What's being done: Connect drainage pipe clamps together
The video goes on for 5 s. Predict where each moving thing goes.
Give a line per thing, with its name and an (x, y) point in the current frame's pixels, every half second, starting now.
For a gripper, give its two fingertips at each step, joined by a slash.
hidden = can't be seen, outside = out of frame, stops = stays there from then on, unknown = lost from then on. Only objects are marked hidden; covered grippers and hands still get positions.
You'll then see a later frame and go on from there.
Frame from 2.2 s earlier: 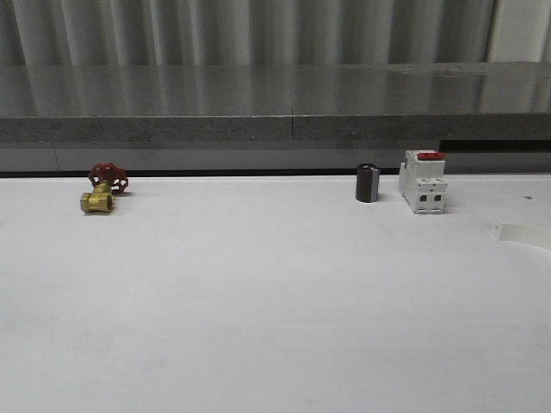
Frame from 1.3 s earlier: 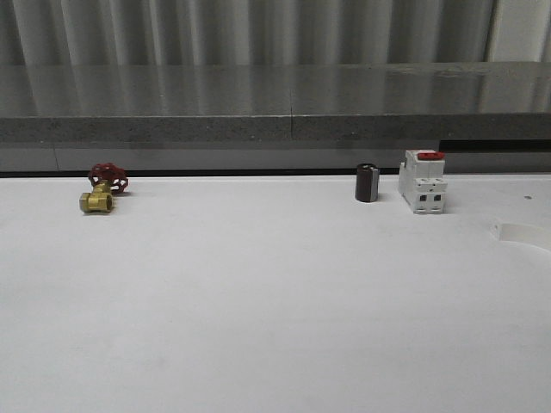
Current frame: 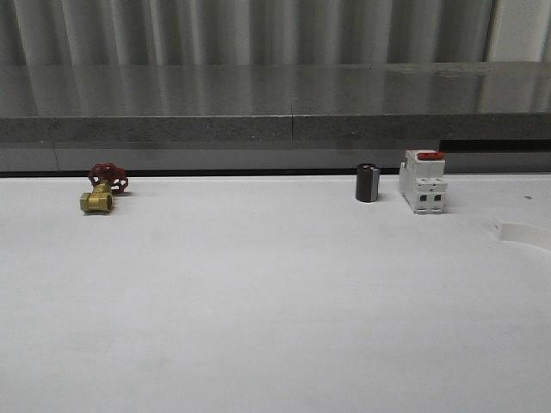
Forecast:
white half-ring pipe clamp: hidden hidden hidden hidden hidden hidden (45, 186) (151, 190) (221, 216) (239, 254) (238, 259)
robot's left gripper: outside outside outside outside outside outside outside (112, 207)/(128, 205) (193, 224)/(207, 223) (207, 260)/(221, 259) (193, 261)/(235, 258)

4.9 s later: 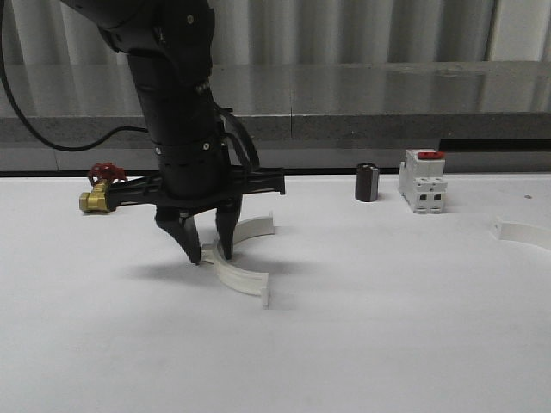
robot's left gripper: (201, 261)/(227, 258) (192, 234)/(252, 232) (109, 124)/(170, 123) outside outside stops

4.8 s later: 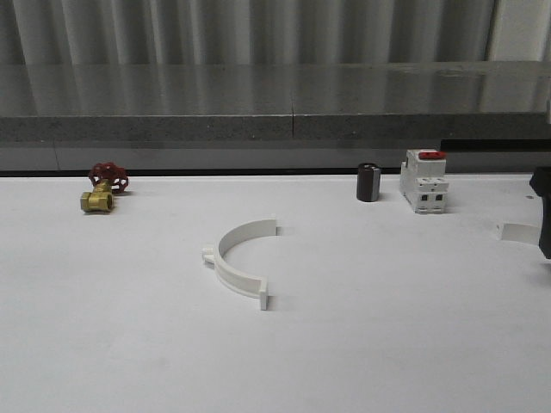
white half-ring pipe clamp: (541, 251) (541, 251) (539, 251) (478, 246) (408, 225) (357, 230) (325, 258) (311, 260) (306, 259) stops
robot's right gripper: outside outside outside (539, 271)/outside (425, 230)/(447, 232) (385, 237)/(406, 239) (338, 253)/(358, 255) (327, 257)/(346, 259) (326, 257)/(345, 260) (323, 260)/(343, 263) (305, 251)/(353, 258)

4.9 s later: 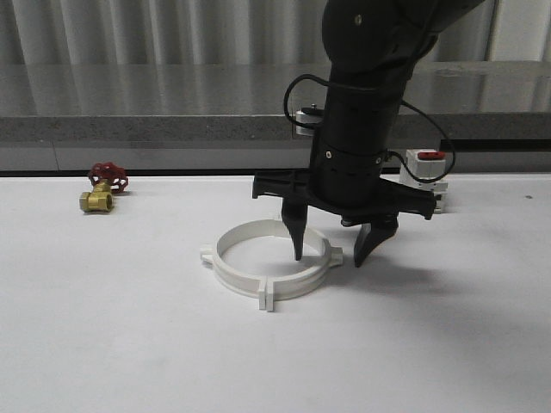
robot's right gripper: (306, 254)/(353, 262) (314, 178)/(362, 183) (514, 111)/outside outside stops

